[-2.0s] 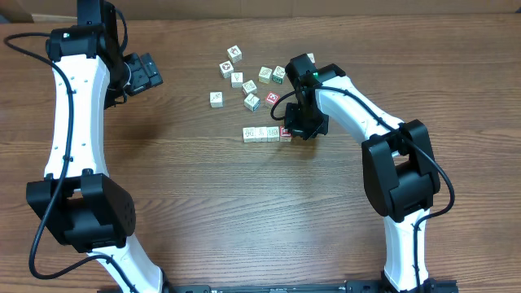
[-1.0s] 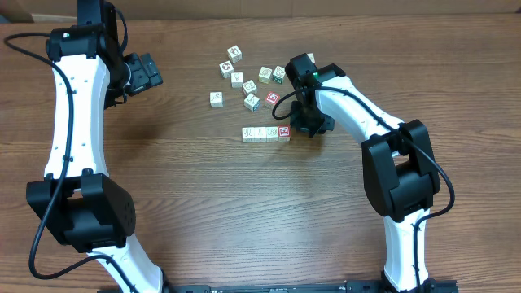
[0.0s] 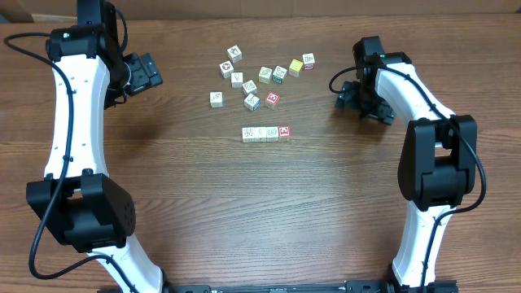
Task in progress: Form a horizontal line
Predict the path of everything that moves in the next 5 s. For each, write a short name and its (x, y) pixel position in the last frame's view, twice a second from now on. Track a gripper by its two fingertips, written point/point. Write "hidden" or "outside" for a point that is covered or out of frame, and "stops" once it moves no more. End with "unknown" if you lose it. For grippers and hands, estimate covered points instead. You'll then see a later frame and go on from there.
robot's left gripper: (118, 104)/(156, 84) (118, 104)/(156, 84) (118, 104)/(156, 84) (118, 103)/(156, 84) (85, 88)/(133, 64) (73, 93)/(124, 67) (110, 124)/(159, 107) (145, 175)/(183, 161) (152, 196)/(187, 182) (152, 189)/(187, 177) (153, 193)/(187, 182)

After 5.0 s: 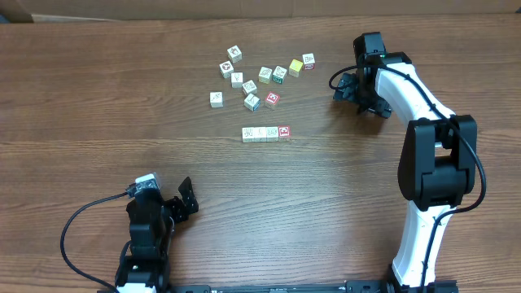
robot's left gripper: (153, 193)/(187, 182) (149, 187)/(185, 178) (142, 174)/(183, 171) stops
robot's right gripper: (344, 98)/(378, 109) (344, 98)/(378, 109) (344, 98)/(378, 109) (344, 98)/(378, 109) (344, 98)/(378, 109) (344, 98)/(378, 109) (344, 98)/(378, 109) (344, 98)/(378, 109) (343, 98)/(376, 109) (349, 77)/(384, 91) (378, 34)/(420, 54)

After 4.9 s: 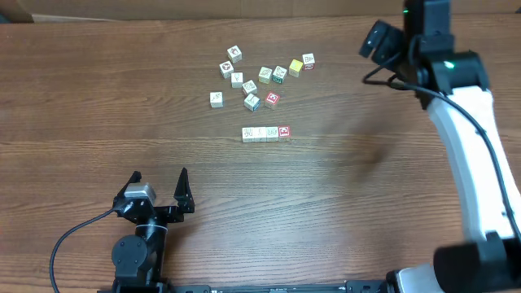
robot's right gripper: (373, 39)/(414, 58) (403, 24)/(448, 48) (425, 69)/(475, 93) (439, 153)/(492, 178) (422, 181)/(466, 200) (404, 187)/(442, 199) (406, 154)/(443, 151) (370, 161)/(411, 157) (365, 166)/(406, 161) stops

